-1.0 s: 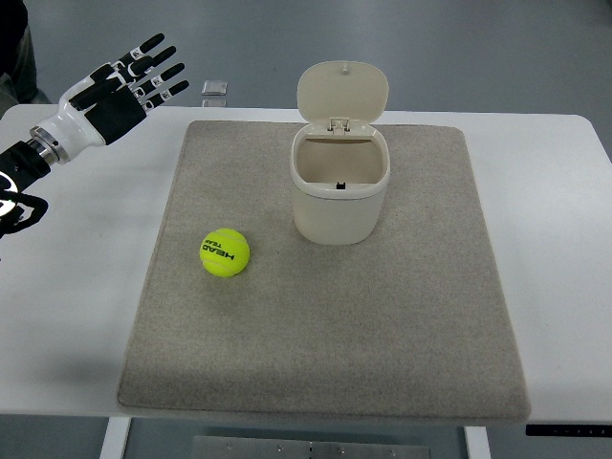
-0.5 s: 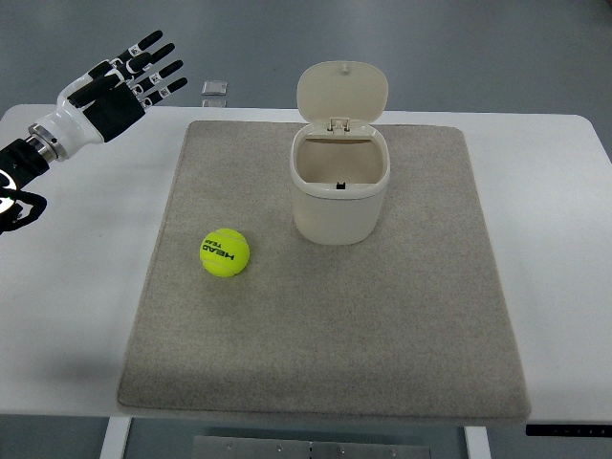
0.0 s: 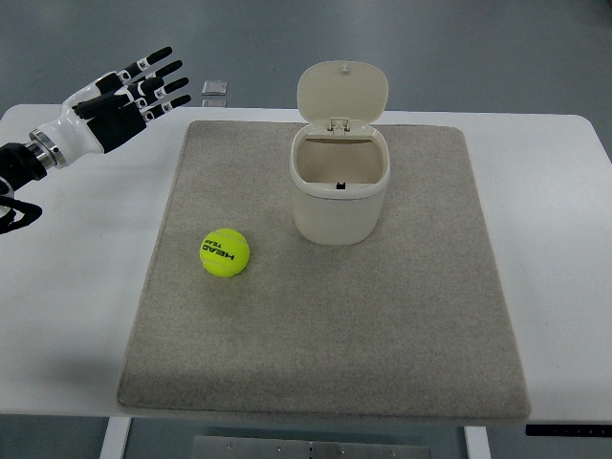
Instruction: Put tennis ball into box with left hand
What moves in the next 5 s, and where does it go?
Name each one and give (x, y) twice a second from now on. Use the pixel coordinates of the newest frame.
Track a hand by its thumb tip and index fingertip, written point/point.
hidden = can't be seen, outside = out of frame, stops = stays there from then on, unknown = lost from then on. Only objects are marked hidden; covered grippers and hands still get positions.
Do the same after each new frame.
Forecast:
yellow tennis ball: (225, 252) (225, 252) (225, 252) (225, 252) (222, 254) (223, 228) (236, 178) (271, 155) (319, 151) (338, 160) (353, 182)
black and white robot hand: (162, 81)/(170, 50) (174, 159)/(205, 113) (186, 236)/(239, 175) (197, 273)/(262, 216) (204, 279)/(258, 245) (212, 253)/(254, 227) (226, 204)/(269, 177) (260, 180)/(305, 154) (306, 177)/(352, 151) (313, 177)/(373, 144) (289, 188)/(354, 148)

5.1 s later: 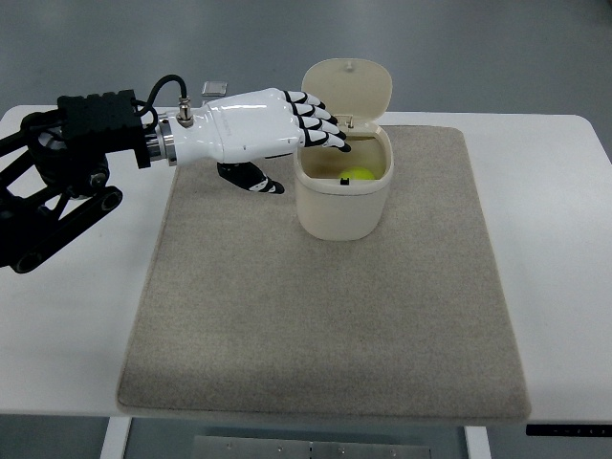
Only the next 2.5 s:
black and white robot hand: (283, 190)/(349, 149) (228, 178)/(246, 78) (214, 150)/(216, 83) (178, 117)/(185, 87) (155, 101)/(168, 76) (153, 97)/(166, 72)

